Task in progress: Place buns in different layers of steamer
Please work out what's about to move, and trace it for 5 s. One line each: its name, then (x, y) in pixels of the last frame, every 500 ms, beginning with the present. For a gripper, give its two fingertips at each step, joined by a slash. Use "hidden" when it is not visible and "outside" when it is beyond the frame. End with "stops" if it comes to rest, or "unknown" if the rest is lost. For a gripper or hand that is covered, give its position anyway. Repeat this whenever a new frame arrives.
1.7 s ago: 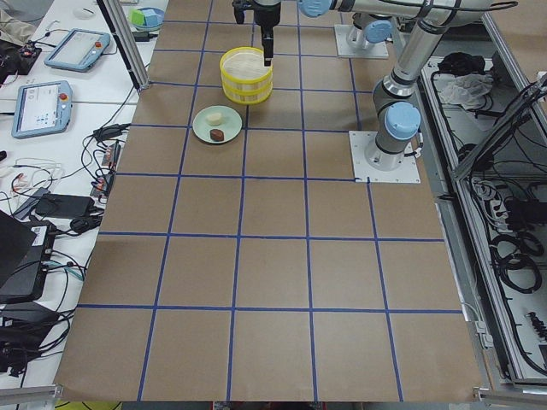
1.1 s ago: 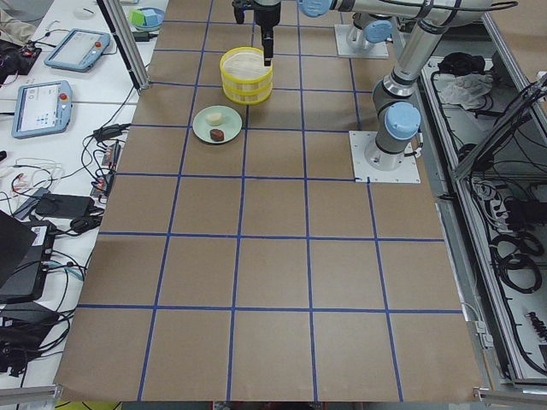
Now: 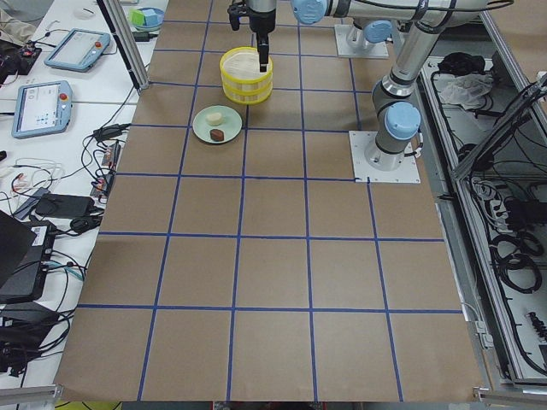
white bun: (214, 119) (214, 119) (214, 119) (214, 119) (214, 119) (214, 119) (214, 119) (213, 118) (212, 112) (211, 106) (215, 97)
yellow steamer layer: (246, 69) (246, 69) (246, 69) (246, 69) (246, 69) (247, 65) (248, 59) (250, 51) (259, 32) (267, 13) (273, 1)
robot's left gripper: (263, 73)/(261, 56) (258, 72)/(256, 55) (241, 78)/(238, 62) (221, 95)/(219, 78) (211, 109)/(210, 91) (215, 122)/(213, 104) (213, 125)/(211, 109) (214, 126)/(211, 109) (215, 126)/(213, 114) (211, 118)/(211, 114) (212, 95)/(212, 93)
robot's right gripper: outside outside outside outside (242, 42)/(242, 29) (244, 57)/(244, 45) (245, 53)/(245, 50) (250, 38)/(250, 37) outside outside outside

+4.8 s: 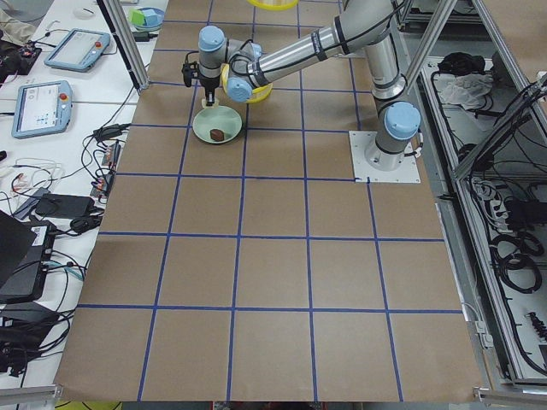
white bun: (210, 102) (222, 87) (234, 72) (237, 73) (236, 75) (235, 74) hidden hidden hidden hidden hidden
yellow steamer layer: (273, 1) (273, 1) (274, 1) (274, 1) (274, 1) (270, 4) (257, 25) (243, 45) (243, 53) (245, 60) (246, 64)
robot's left gripper: (210, 106)/(209, 103) (220, 78)/(220, 76) (235, 70)/(235, 69) (241, 71)/(242, 64) (236, 75)/(239, 60) (224, 86)/(227, 71) (216, 100)/(221, 85) (211, 112)/(219, 97) (213, 123)/(222, 109) (211, 131)/(222, 118) (206, 136)/(220, 124)
robot's right gripper: outside outside outside outside outside outside outside (239, 32)/(239, 30) (239, 44)/(239, 43) (241, 50)/(241, 49) (243, 51)/(243, 50)

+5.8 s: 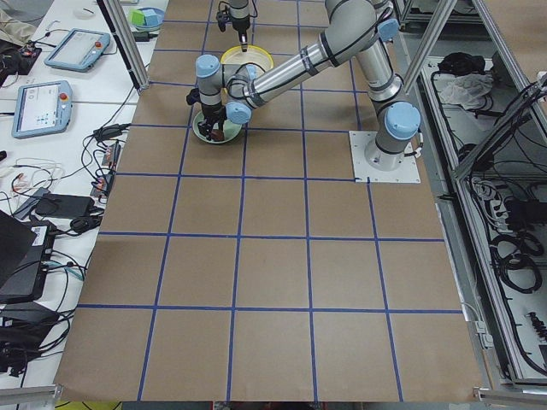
brown bun: (217, 135) (216, 121) (214, 108) (213, 94) (223, 68) (229, 61) stops
robot's left gripper: (209, 140)/(221, 130) (212, 138)/(216, 135) (209, 126)/(211, 124) (210, 97)/(211, 95) (221, 68)/(221, 66) (234, 58)/(234, 56) (239, 61)/(240, 49) (239, 62)/(241, 45) (234, 65)/(237, 48) (233, 67)/(235, 48) (242, 65)/(243, 46)
robot's right gripper: (245, 52)/(244, 51) (244, 51)/(242, 41) (250, 23)/(249, 10) outside outside stops

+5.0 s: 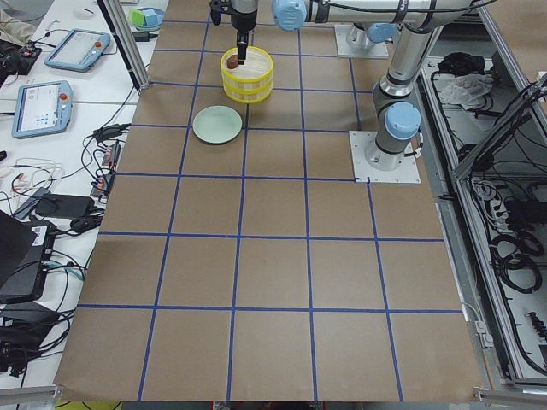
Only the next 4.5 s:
robot's left gripper: (241, 65)/(242, 45) (251, 68)/(253, 50) (259, 68)/(261, 51) (260, 69)/(261, 52) (260, 69)/(261, 52) stops

